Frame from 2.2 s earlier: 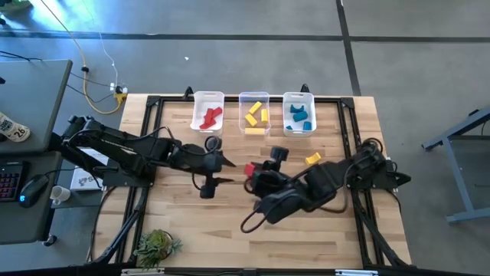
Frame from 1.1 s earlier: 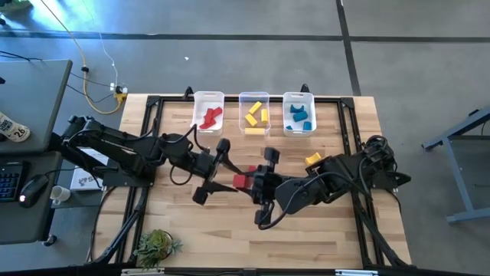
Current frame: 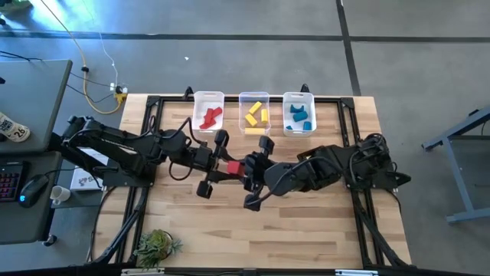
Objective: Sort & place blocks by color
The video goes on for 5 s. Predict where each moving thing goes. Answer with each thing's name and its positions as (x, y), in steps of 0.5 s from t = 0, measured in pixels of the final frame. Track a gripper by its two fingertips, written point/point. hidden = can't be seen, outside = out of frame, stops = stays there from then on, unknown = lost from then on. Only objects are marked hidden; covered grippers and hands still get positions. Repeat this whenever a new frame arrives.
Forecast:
red cuboid block: (235, 168) (231, 161) (227, 153) (217, 125) (214, 115) stops
robot's left gripper: (246, 169)/(244, 176) (246, 167)/(245, 174) (230, 153)/(230, 159) (218, 122)/(219, 127) (210, 111)/(212, 115) (207, 110)/(209, 115) (205, 110)/(209, 117) (203, 114)/(207, 121) (207, 131)/(209, 139) (209, 137)/(211, 146) (209, 137)/(211, 146)
robot's right gripper: (230, 173)/(232, 165) (230, 174)/(233, 161) (235, 174)/(240, 160) (238, 172)/(243, 159) (238, 163)/(244, 151) (255, 148)/(262, 138) (262, 138)/(270, 131) (262, 145)/(269, 137) (283, 155)/(289, 147) (300, 157)/(306, 149) (305, 162)/(311, 155)

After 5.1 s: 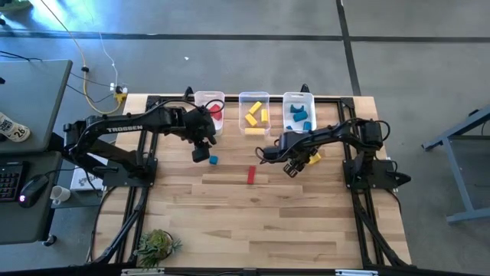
yellow arch block: (313, 159) (313, 159) (310, 157) (306, 155) hidden hidden (250, 119) (250, 119) hidden hidden hidden
robot's left gripper: (209, 137)/(211, 146) (209, 137)/(211, 146) (210, 137)/(211, 146) (210, 137)/(212, 146) (210, 137)/(212, 146) (210, 139)/(212, 148) (212, 146)/(213, 156) (212, 153)/(212, 162) (212, 154)/(212, 164) (211, 151)/(213, 161) (208, 149)/(210, 159)
robot's right gripper: (306, 163)/(312, 156) (307, 165)/(312, 160) (312, 163)/(312, 163) (299, 163)/(299, 163) (268, 151)/(268, 151) (252, 133)/(252, 133) (252, 119)/(252, 119) (253, 119)/(254, 119) (252, 121)/(256, 116) (249, 128)/(253, 122) (244, 147)/(248, 140)

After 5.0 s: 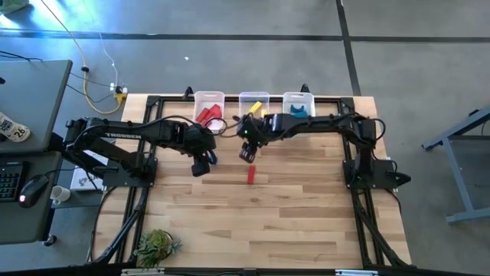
long thin red block: (251, 175) (251, 175) (251, 175) hidden hidden (251, 175) hidden hidden hidden hidden (244, 202)
robot's left gripper: (208, 149)/(210, 159) (208, 149)/(210, 159) (208, 149)/(210, 159) (209, 149)/(210, 158) (209, 147)/(211, 157) (210, 147)/(212, 157) (210, 147)/(212, 156) (210, 147)/(212, 156) (210, 149)/(211, 159) (212, 153)/(212, 163) (221, 163)/(219, 172)
robot's right gripper: (244, 148)/(247, 142) (243, 169)/(247, 163) (247, 177)/(253, 172) (246, 173)/(253, 171) (248, 175)/(256, 173) (248, 173)/(255, 171) (248, 176)/(255, 174) (252, 176)/(253, 175) (252, 182)/(253, 182) (249, 200)/(250, 199) (245, 208)/(246, 207)

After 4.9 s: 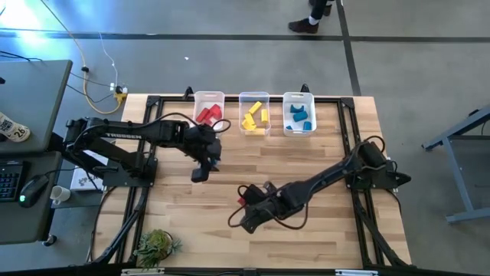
long thin red block: (244, 202) (241, 201) (238, 199) (234, 197) (230, 187) (229, 186) (226, 183) (222, 171) (216, 138) (207, 115) (207, 114)
robot's left gripper: (220, 161)/(218, 170) (225, 173)/(220, 182) (229, 183)/(223, 193) (231, 183)/(225, 193) (232, 182)/(227, 192) (230, 185)/(229, 188) (228, 186)/(227, 188) (221, 170)/(221, 172) (216, 133)/(216, 135) (203, 110)/(204, 112) (204, 112)/(205, 115)
robot's right gripper: (246, 207)/(246, 206) (244, 206)/(244, 205) (235, 203)/(235, 202) (231, 195)/(232, 194) (229, 190)/(230, 188) (228, 190)/(229, 189) (227, 191)/(229, 186) (227, 191)/(231, 183) (227, 191)/(232, 183) (227, 189)/(231, 181) (226, 187)/(231, 179)

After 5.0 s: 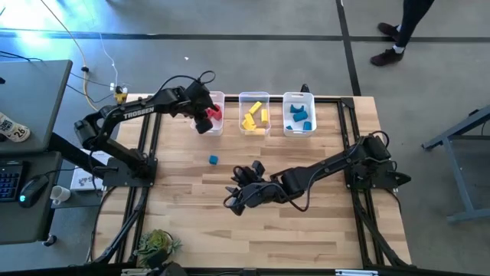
robot's left gripper: (204, 112)/(205, 115) (202, 112)/(206, 120) (200, 121)/(203, 130) (206, 143)/(206, 152) (209, 162)/(205, 172) (212, 165)/(208, 174) (214, 153)/(212, 162) (213, 152)/(212, 161) (213, 154)/(211, 163) (216, 155)/(215, 163) (217, 156)/(216, 161)

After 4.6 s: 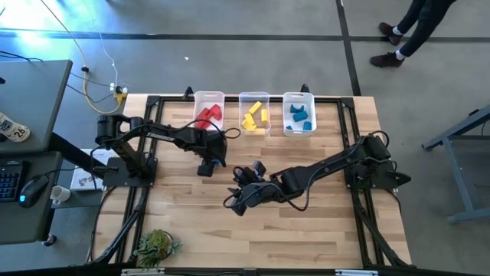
blue cube: (214, 159) (215, 160) (219, 166) (224, 176) (227, 181) (229, 183) (230, 185) (230, 185) (230, 185) hidden hidden
robot's left gripper: (217, 155)/(215, 163) (217, 156)/(216, 161) (219, 163)/(218, 168) (225, 175)/(223, 180) (230, 177)/(228, 183) (231, 181)/(230, 187) (232, 183)/(231, 189) (232, 183)/(231, 189) (232, 178)/(230, 190) (231, 170)/(230, 182) (229, 170)/(228, 182)
robot's right gripper: (229, 189)/(233, 181) (229, 189)/(233, 181) (229, 196)/(233, 188) (230, 197)/(233, 188) (230, 194)/(232, 182) (230, 189)/(233, 177) (230, 191)/(232, 180) (231, 189)/(232, 184) (231, 188)/(232, 183) (239, 174)/(241, 170) (261, 145)/(264, 141)

